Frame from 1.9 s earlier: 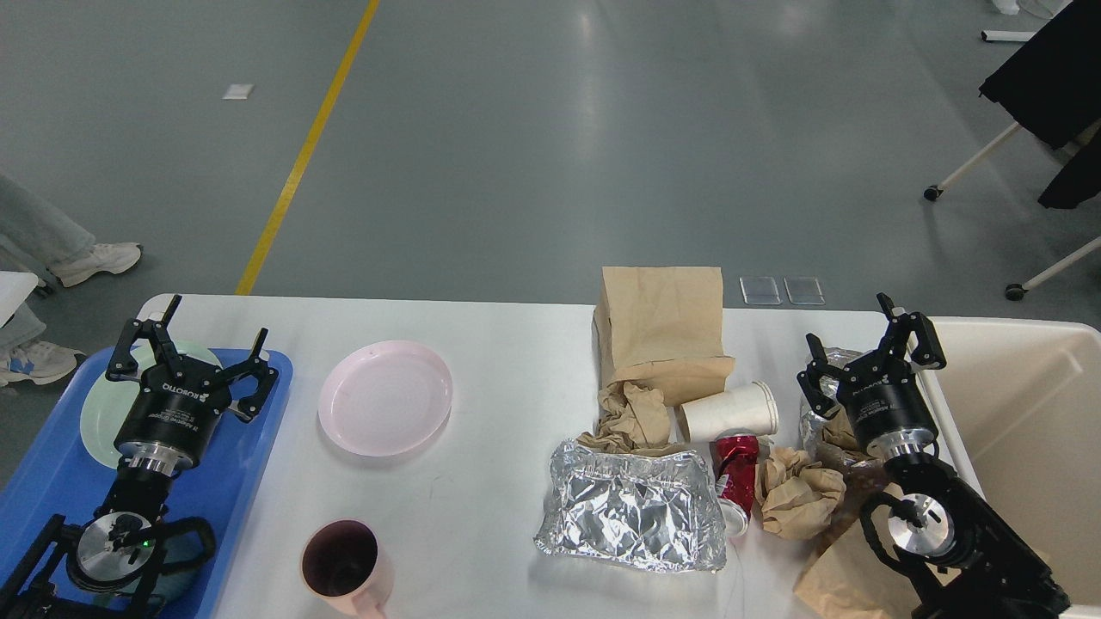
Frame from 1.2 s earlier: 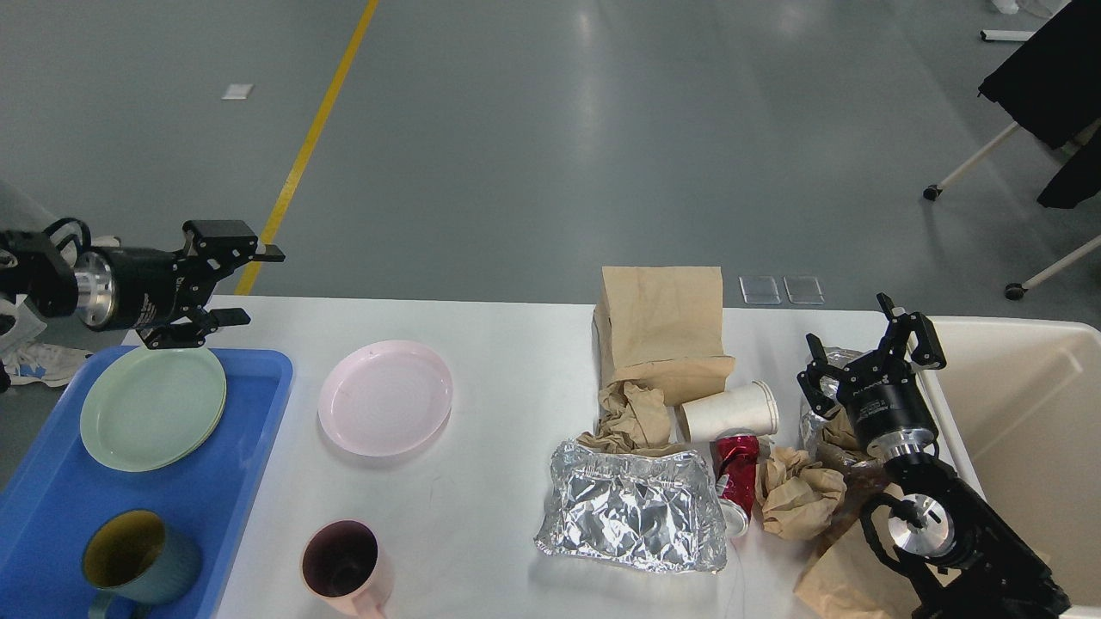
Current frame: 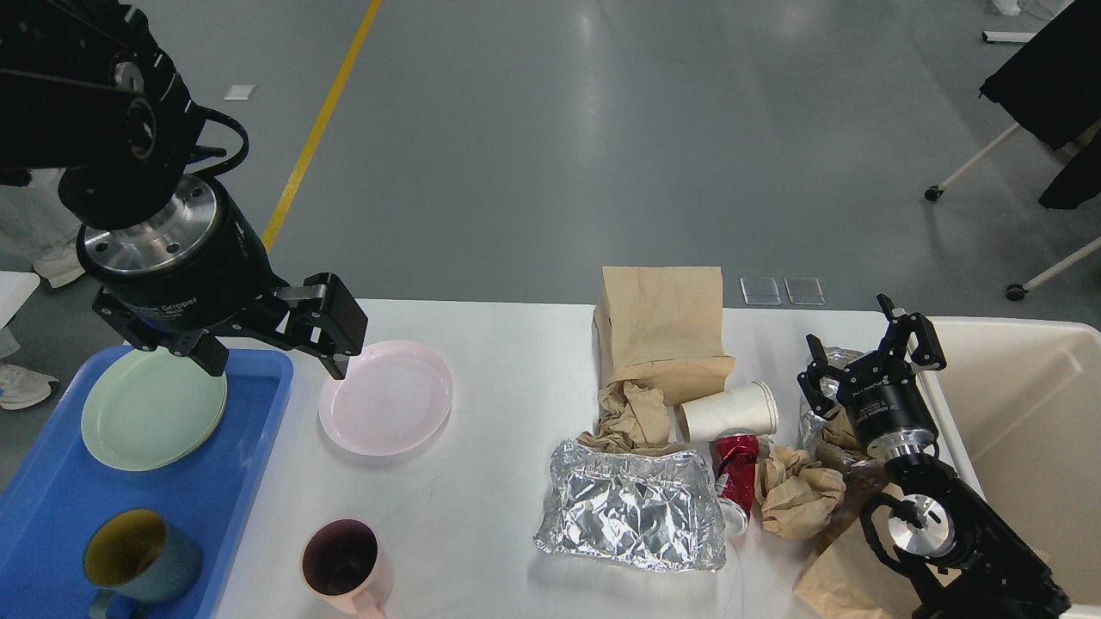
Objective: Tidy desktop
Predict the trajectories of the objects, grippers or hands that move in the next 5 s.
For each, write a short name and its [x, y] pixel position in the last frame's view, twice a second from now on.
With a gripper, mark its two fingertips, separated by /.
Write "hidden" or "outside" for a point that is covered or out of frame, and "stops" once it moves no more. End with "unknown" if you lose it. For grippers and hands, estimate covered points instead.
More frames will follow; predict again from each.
pink mug: [346, 569] [346, 569] [346, 569] [346, 569] [346, 569] [347, 573] [317, 527] [266, 426] [109, 444] [2, 492] [3, 548]
robot's left gripper: [337, 368]/[229, 366] [329, 391]/[217, 388] [321, 497]/[232, 506] [342, 563]/[265, 571] [341, 574]/[300, 578] [318, 578]/[318, 578] [304, 567]/[304, 567] [229, 431]/[229, 431] [76, 420]/[76, 420] outside outside

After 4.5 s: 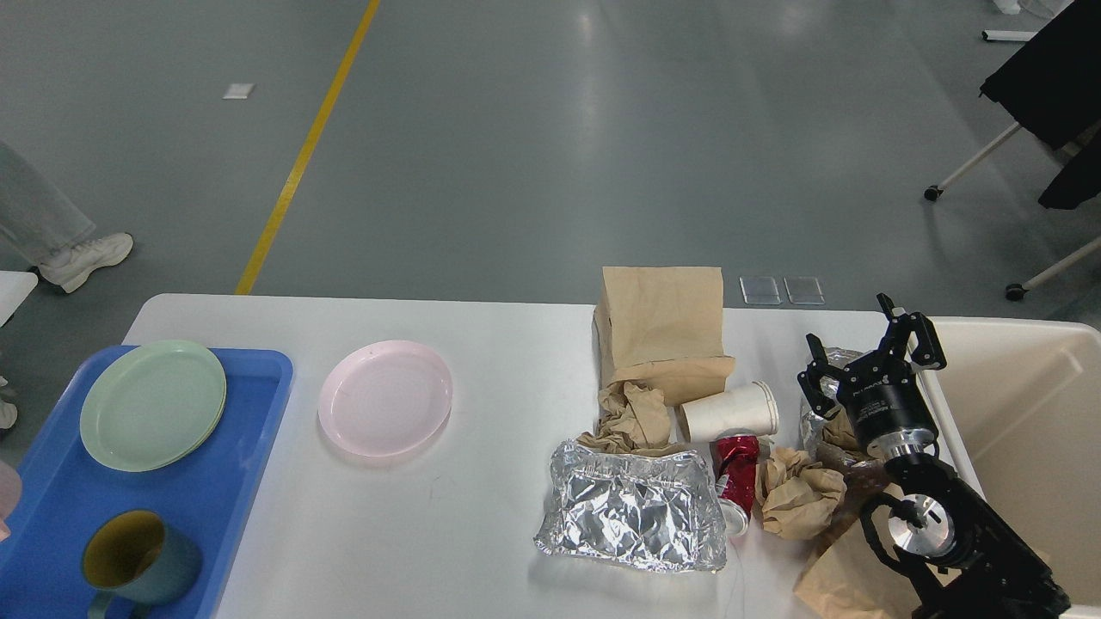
pink mug: [2, 495] [4, 551] [12, 559] [25, 545] [29, 541] stops
robot's left gripper: outside outside outside outside [20, 537]/outside outside [159, 367]/[58, 389] [363, 338]/[268, 363] [362, 342]/[281, 374] [345, 416]/[295, 467] [338, 409]/[300, 454]

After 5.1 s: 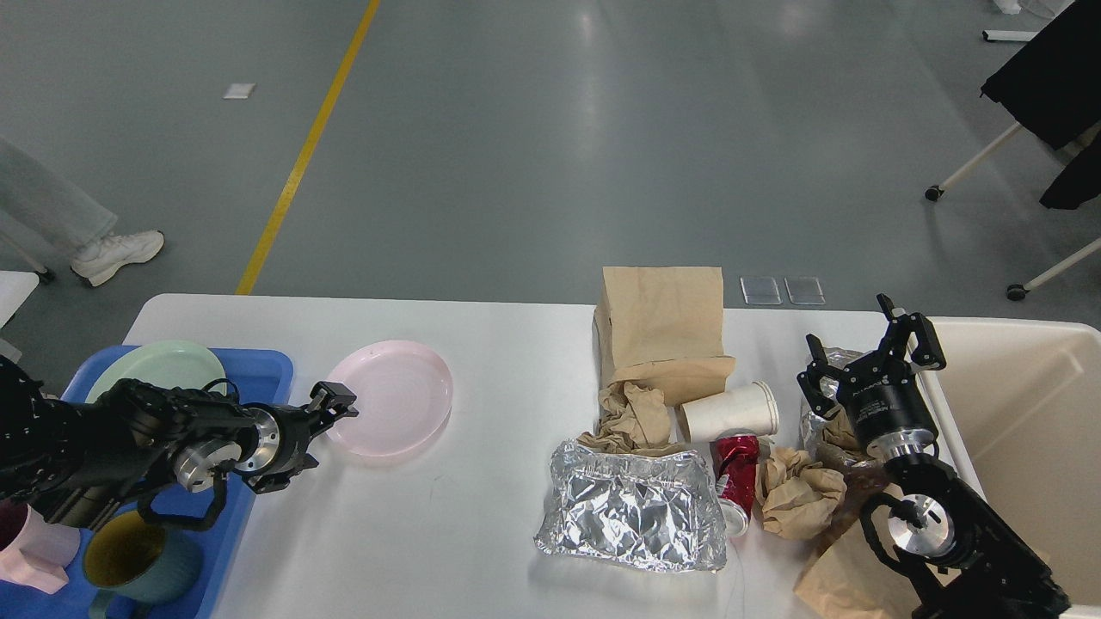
pink plate: [385, 399] [385, 399] [385, 399] [389, 404] [392, 407] [385, 394] [330, 318] [201, 316] [112, 365] [142, 386] [148, 401]
robot's left gripper: [346, 418]/[314, 457] [344, 430]/[327, 453] [346, 443]/[337, 455] [340, 457]/[340, 457] [343, 457]/[343, 457] [331, 446]/[331, 446] [246, 356]/[246, 356] [141, 366]/[141, 366] [7, 429]/[7, 429] [86, 439]/[83, 442] [87, 403]/[34, 463]

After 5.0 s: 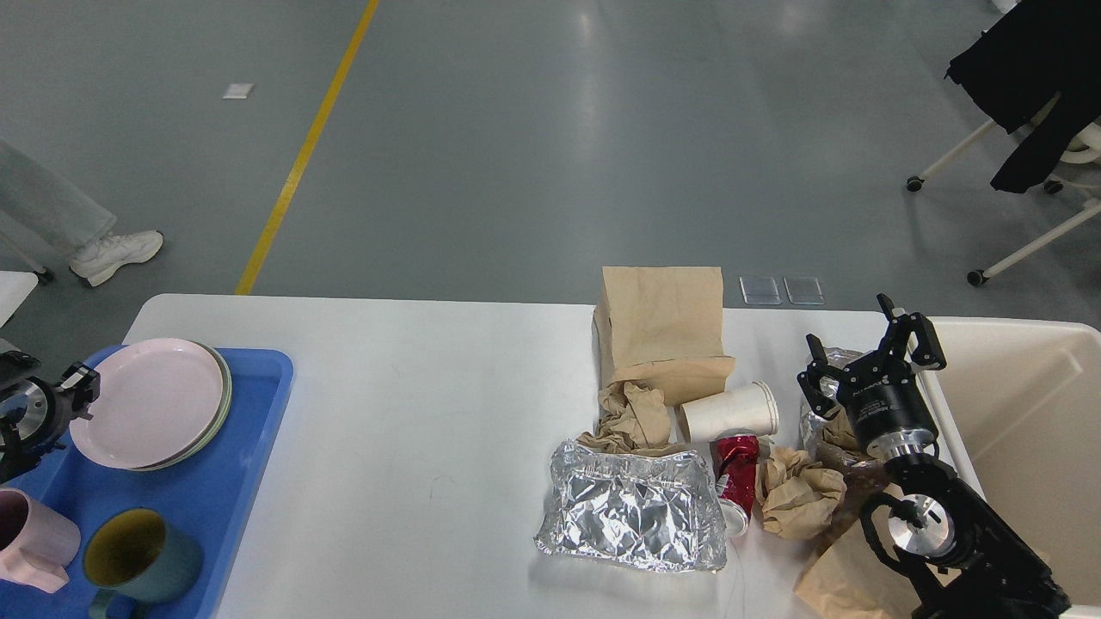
robot's left gripper: [87, 403]/[33, 462] [119, 366]/[69, 426] [150, 145]/[192, 215] [190, 192]/[268, 226] [207, 231]/[282, 258] [240, 262]/[312, 291] [249, 280]/[321, 305] stops
robot's right gripper: [879, 291]/[814, 328] [879, 291]/[814, 328] [879, 291]/[814, 328] [879, 291]/[814, 328] [879, 291]/[814, 328] [879, 291]/[814, 328] [879, 291]/[814, 328] [879, 291]/[814, 328] [879, 291]/[814, 328] [891, 279]/[826, 319] [909, 275]/[841, 314]

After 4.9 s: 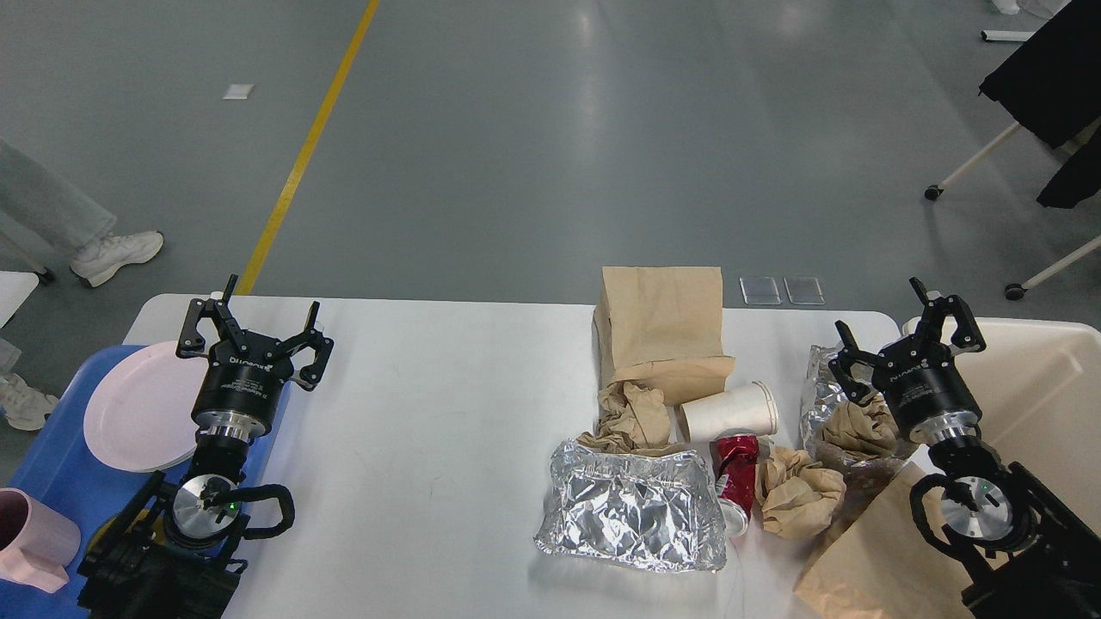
robot's right gripper: [911, 275]/[843, 314] [906, 283]/[839, 322] [876, 291]/[816, 333] [921, 257]/[855, 299] [921, 217]/[915, 282] [841, 301]/[916, 315] [882, 413]/[984, 405] [928, 467]/[1029, 475] [1005, 569]/[1097, 603] [960, 571]/outside [904, 589]/outside

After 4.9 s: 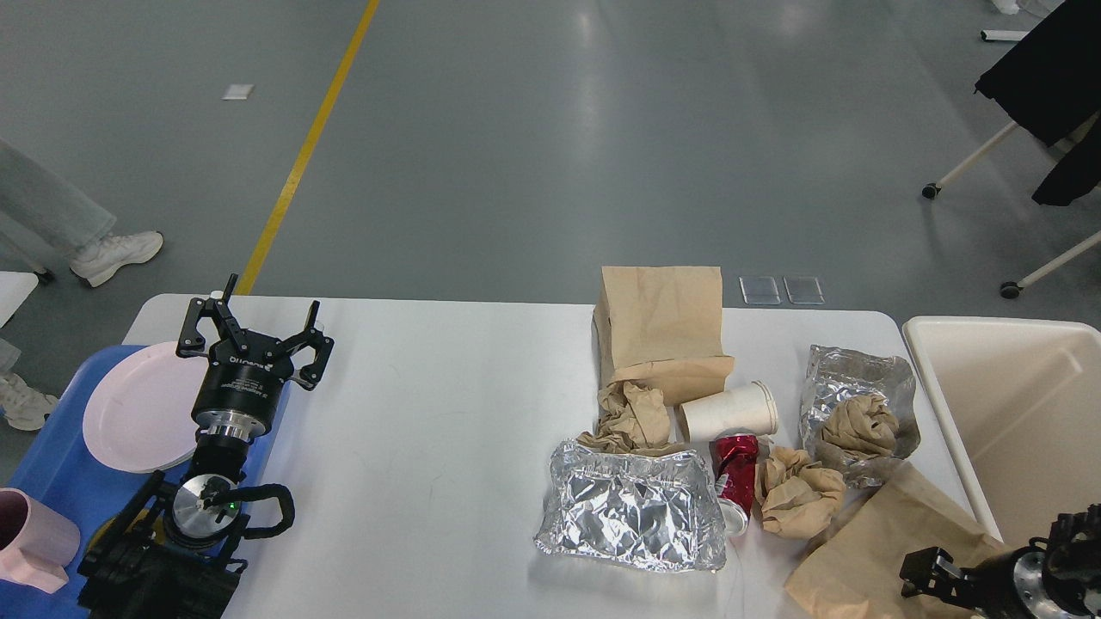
flat brown paper bag: [903, 557] [906, 567] [911, 570] [970, 560] [1032, 494] hidden hidden [1065, 494] [1060, 505] [1050, 514] [1031, 536]
robot's right gripper: [905, 585]/outside outside outside outside [1092, 549]/[1092, 549] outside outside outside outside [1071, 514]/outside [1088, 507]/outside

